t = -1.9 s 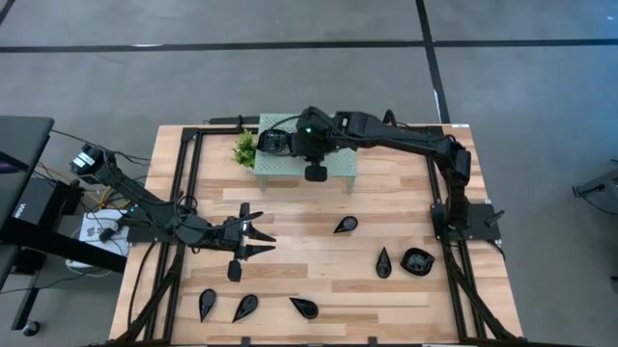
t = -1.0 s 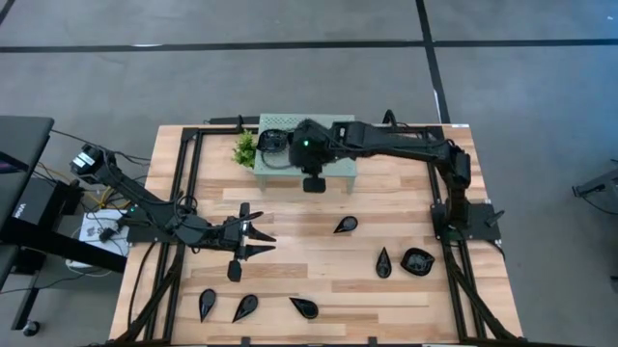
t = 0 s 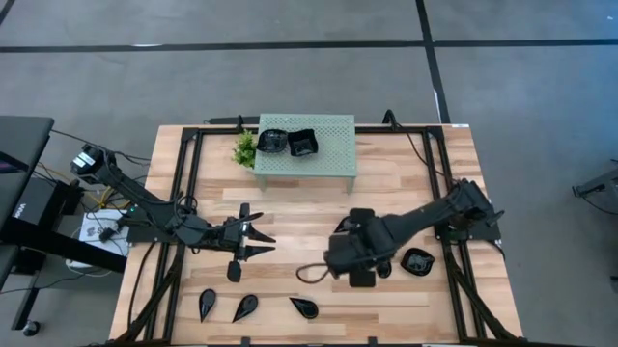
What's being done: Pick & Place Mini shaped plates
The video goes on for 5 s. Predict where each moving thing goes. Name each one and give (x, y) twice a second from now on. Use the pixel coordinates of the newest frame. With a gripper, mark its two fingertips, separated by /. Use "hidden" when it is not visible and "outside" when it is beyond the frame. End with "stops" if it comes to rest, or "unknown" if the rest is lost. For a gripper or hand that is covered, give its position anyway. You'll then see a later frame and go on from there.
black rounded square dish: (417, 261) (417, 261) (417, 261) (417, 261) (415, 259) (375, 263) (337, 269) (310, 268) stops
black teardrop dish: (383, 264) (383, 264) (383, 264) (383, 264) (383, 264) (368, 266) hidden (366, 267) stops
robot's left gripper: (276, 242)/(276, 248) (276, 242)/(276, 248) (277, 239)/(277, 244) (278, 237)/(277, 243) (278, 237)/(277, 243) (273, 259)/(271, 265) (279, 267)/(277, 272) (297, 262)/(294, 269) (298, 264)/(293, 274) (296, 267)/(293, 273) (294, 272)/(293, 273)
robot's right gripper: (356, 253)/(356, 243) (392, 265)/(395, 257) (410, 282)/(412, 275) (410, 276)/(413, 269) (409, 270)/(410, 270) (379, 272)/(380, 272) (331, 283)/(331, 283) (322, 277)/(321, 277) (317, 278)/(317, 278) stops

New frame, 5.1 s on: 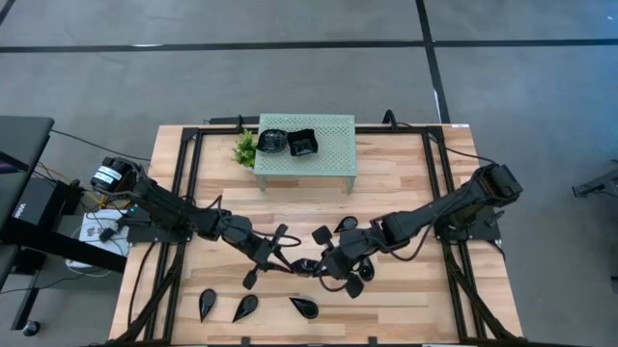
black rounded square dish: (305, 267) (305, 260) (306, 258) (304, 247) (287, 193) (269, 138) (273, 138) (277, 138) stops
robot's left gripper: (295, 271)/(294, 273) (295, 270)/(294, 271) (295, 270)/(294, 271) (299, 260)/(299, 260) (309, 221)/(309, 221) (268, 152)/(268, 152) (271, 143)/(271, 144) (277, 147)/(278, 147) (278, 146)/(279, 147) (278, 143)/(281, 147) (278, 147)/(282, 152)
robot's right gripper: (314, 278)/(312, 276) (307, 269)/(305, 263) (310, 260)/(307, 254) (340, 249)/(338, 243) (359, 254)/(358, 248) (355, 246)/(354, 240) (353, 239)/(352, 233) stops

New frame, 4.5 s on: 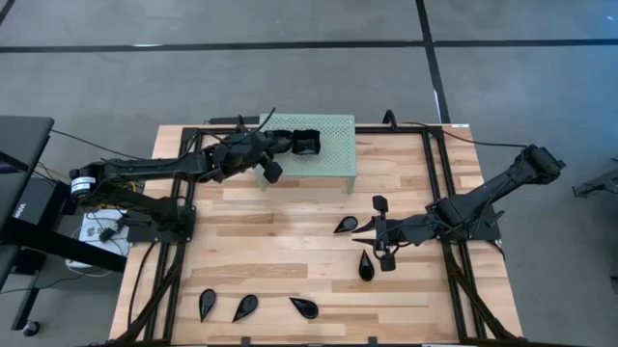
robot's left gripper: (278, 143)/(281, 147) (278, 147)/(282, 152) (294, 230)/(294, 235) (295, 242)/(295, 248) stops
robot's right gripper: (353, 239)/(352, 233) (353, 239)/(352, 233) (351, 240)/(351, 234) (333, 237)/(333, 231) (351, 236)/(351, 224) (351, 232)/(351, 223) (344, 231)/(344, 230) (330, 217)/(330, 217) (330, 161)/(330, 161) (333, 153)/(333, 153) (330, 150)/(334, 148)

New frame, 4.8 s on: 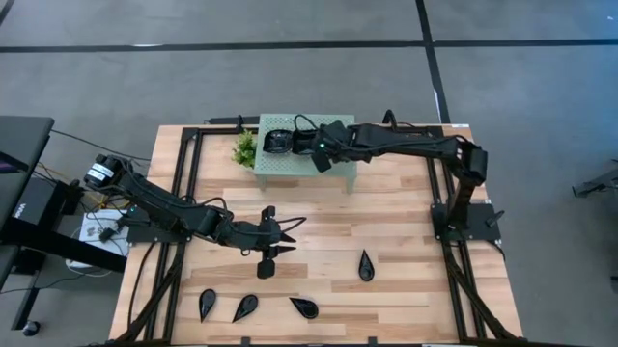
robot's right gripper: (333, 152)/(335, 151) (330, 154)/(333, 152) (351, 208)/(355, 204) (374, 247)/(378, 244) (360, 271)/(364, 269) (357, 275)/(361, 273) (357, 275)/(360, 273) (378, 270)/(382, 268) (381, 267)/(384, 265) (380, 268)/(383, 265) (377, 266)/(378, 266)

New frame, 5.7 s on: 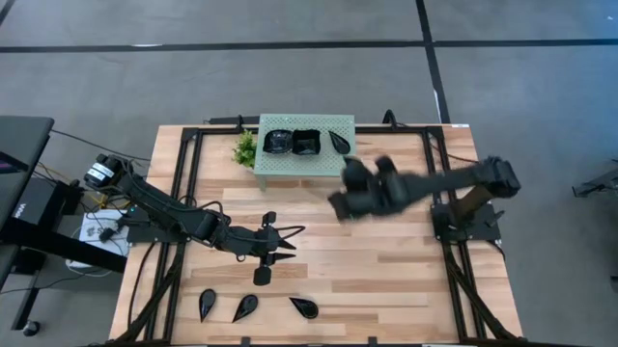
black teardrop dish: (305, 307) (305, 307) (305, 307) (305, 307) (305, 307) (305, 307) (305, 307) (305, 307) (304, 307) (308, 288) (311, 270)
robot's left gripper: (296, 250)/(295, 256) (296, 250)/(295, 256) (296, 250)/(296, 256) (296, 250)/(295, 256) (280, 291)/(277, 296) (291, 298)/(285, 305) (296, 304)/(290, 311) (298, 300)/(293, 306) (294, 303)/(292, 306) (295, 303)/(295, 303) (301, 273)/(301, 273)
robot's right gripper: (349, 172)/(349, 172) (335, 148)/(335, 148) (336, 148)/(338, 146) (325, 176)/(328, 173) (332, 251)/(334, 247) (335, 247)/(338, 244) (337, 252)/(339, 248) (337, 254)/(339, 249) (337, 254)/(339, 249) (337, 254)/(339, 249) (355, 248)/(357, 243)

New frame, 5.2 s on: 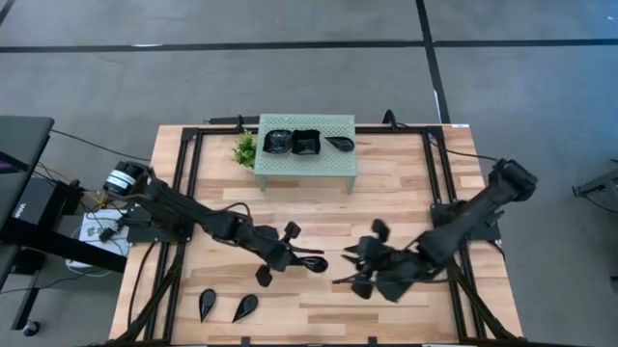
black teardrop dish: (313, 263) (313, 257) (315, 254) (316, 252) (316, 252) (315, 248) (339, 174) (343, 136) (340, 140) stops
robot's left gripper: (302, 264)/(302, 264) (304, 256)/(304, 256) (304, 256)/(304, 256) (305, 254)/(305, 254) (307, 253)/(305, 256) (303, 245)/(302, 252) (281, 245)/(280, 253) (280, 246)/(278, 253) (280, 246)/(278, 253) (279, 252)/(277, 259) (286, 274)/(284, 281)
robot's right gripper: (345, 255)/(346, 250) (319, 267)/(319, 262) (316, 266)/(317, 261) (317, 261)/(317, 260) (316, 260)/(316, 259) (318, 257)/(318, 257) (336, 183)/(336, 183) (341, 149)/(341, 149) (338, 151)/(339, 148) (333, 172)/(336, 168) (345, 247)/(345, 241)

